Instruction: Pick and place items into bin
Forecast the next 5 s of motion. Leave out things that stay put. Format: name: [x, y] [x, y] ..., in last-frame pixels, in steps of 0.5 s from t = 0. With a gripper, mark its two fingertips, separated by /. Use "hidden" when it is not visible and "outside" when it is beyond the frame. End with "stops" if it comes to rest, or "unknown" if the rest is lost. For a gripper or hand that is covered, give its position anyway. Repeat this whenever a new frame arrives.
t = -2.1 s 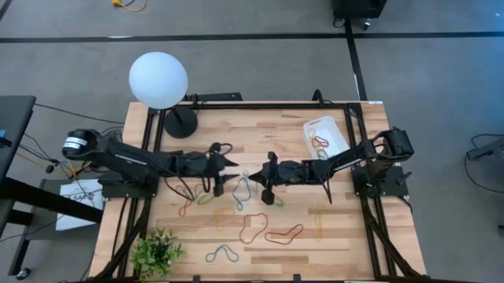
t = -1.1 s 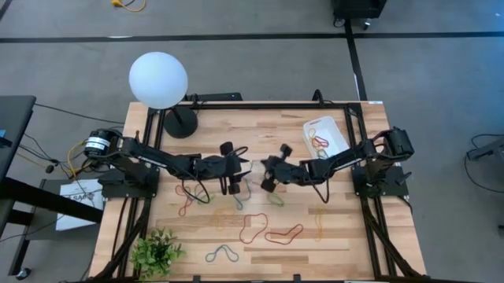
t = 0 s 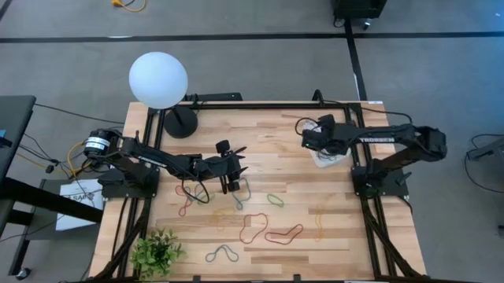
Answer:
robot's left gripper: [245, 158]/[247, 167] [245, 158]/[247, 167] [245, 158]/[247, 167] [241, 155]/[243, 164] [203, 148]/[206, 157] [187, 175]/[189, 182] [182, 183]/[184, 189] [180, 189]/[182, 196] stops
robot's right gripper: [330, 127]/[330, 127] [327, 148]/[327, 148] [326, 144]/[330, 142] [314, 142]/[319, 139] [295, 166]/[297, 161] [289, 189]/[289, 184] stops

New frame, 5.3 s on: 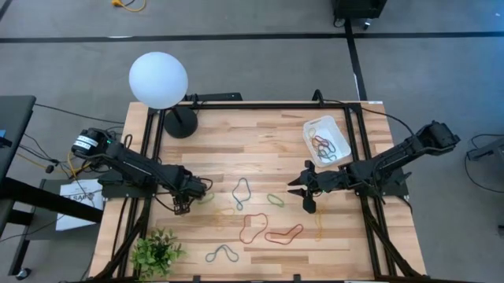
red rubber band: hidden hidden [184, 200] [191, 189] [211, 185] [241, 178] [249, 173] [252, 171] [252, 171] [254, 174] [276, 162]
robot's left gripper: [181, 191]/[182, 198] [184, 198]/[184, 198] [183, 189]/[183, 189] [196, 165]/[196, 165] [221, 171]/[221, 171] [242, 166]/[242, 166] [246, 166]/[246, 166] [246, 166]/[246, 166] [246, 166]/[246, 166] [245, 168]/[245, 169] [235, 159]/[236, 163]
robot's right gripper: [288, 191]/[288, 186] [288, 191]/[288, 186] [288, 191]/[288, 186] [288, 191]/[288, 185] [272, 171]/[273, 165] [255, 177]/[255, 171] [245, 171]/[247, 165] [246, 171]/[248, 165] [247, 168]/[247, 167] [248, 170]/[248, 170] [268, 156]/[268, 156]

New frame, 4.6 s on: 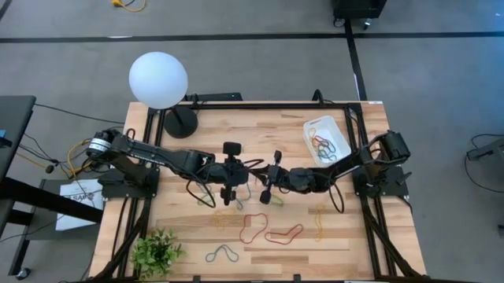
red rubber band: [255, 175] [281, 159] [311, 141] [317, 142] [318, 144] [318, 145] [318, 145] [318, 145] hidden hidden [320, 145]
robot's left gripper: [245, 168]/[245, 171] [228, 154]/[228, 158] [193, 139]/[195, 142] [184, 142]/[186, 145] [192, 161]/[194, 163] [199, 169]/[201, 171] [202, 171]/[204, 173] [202, 170]/[204, 173] [202, 170]/[204, 173] [202, 174]/[204, 176] [202, 175]/[204, 177]
robot's right gripper: [249, 171]/[249, 171] [279, 147]/[279, 147] [332, 126]/[332, 126] [332, 136]/[332, 136] [327, 141]/[331, 140] [322, 142]/[327, 140] [317, 140]/[321, 138] [327, 142]/[332, 140] [325, 143]/[329, 141] [316, 144]/[321, 141] [296, 150]/[301, 146]

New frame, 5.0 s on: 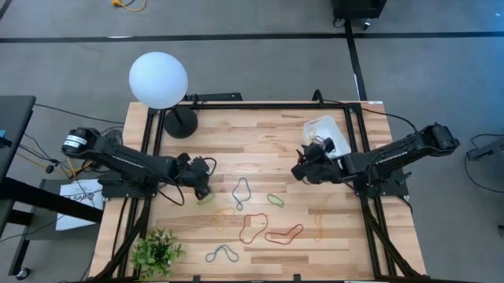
gray-blue rubber band: hidden hidden [203, 182] [203, 182] [203, 182] [203, 182] [205, 179] [215, 171] [229, 164] [235, 167] [235, 172]
robot's left gripper: [202, 175]/[204, 177] [203, 170]/[205, 173] [199, 159]/[201, 162] [200, 168]/[202, 169] [203, 169]/[205, 171] [203, 169]/[205, 171] [204, 170]/[204, 170] [224, 165]/[224, 165] [232, 160]/[232, 160] [237, 159]/[237, 159] [237, 161]/[237, 161]
robot's right gripper: [296, 150]/[301, 146] [295, 151]/[300, 147] [296, 151]/[300, 147] [296, 151]/[300, 147] [296, 151]/[300, 147] [296, 151]/[300, 147] [295, 151]/[300, 147] [285, 154]/[289, 150] [255, 178]/[256, 169] [238, 179]/[240, 171] [238, 174]/[241, 166]

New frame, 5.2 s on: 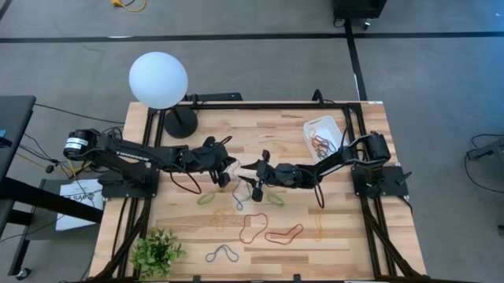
gray-blue rubber band: [235, 171] [236, 172] [236, 173] [237, 175] [238, 178] [239, 179] [240, 180] [257, 167] [282, 147] hidden [320, 141]
robot's right gripper: [239, 176]/[241, 167] [239, 174]/[241, 166] [237, 174]/[238, 167] [239, 174]/[240, 167] [238, 174]/[239, 167] [238, 172]/[239, 170] [239, 171]/[239, 171] [249, 157]/[249, 157] [297, 123]/[297, 123] [320, 130]/[320, 130] [329, 139]/[329, 139]

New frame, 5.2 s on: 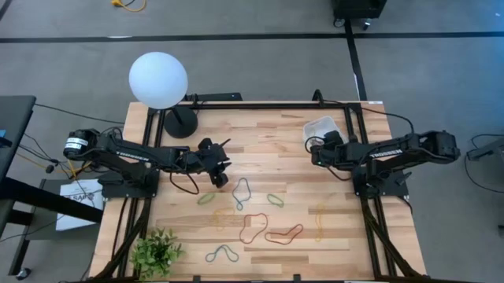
robot's left gripper: [229, 159]/[231, 163] [229, 159]/[231, 162] [229, 159]/[231, 162] [230, 161]/[231, 164] [230, 169]/[231, 172] [214, 187]/[215, 191] [209, 193]/[210, 196] [208, 189]/[209, 193] [207, 191]/[208, 194] [209, 188]/[210, 191] [210, 188]/[212, 191]
robot's right gripper: [329, 138]/[329, 138] [324, 138]/[327, 138] [317, 134]/[321, 133] [303, 142]/[307, 139] [280, 162]/[282, 158] stops

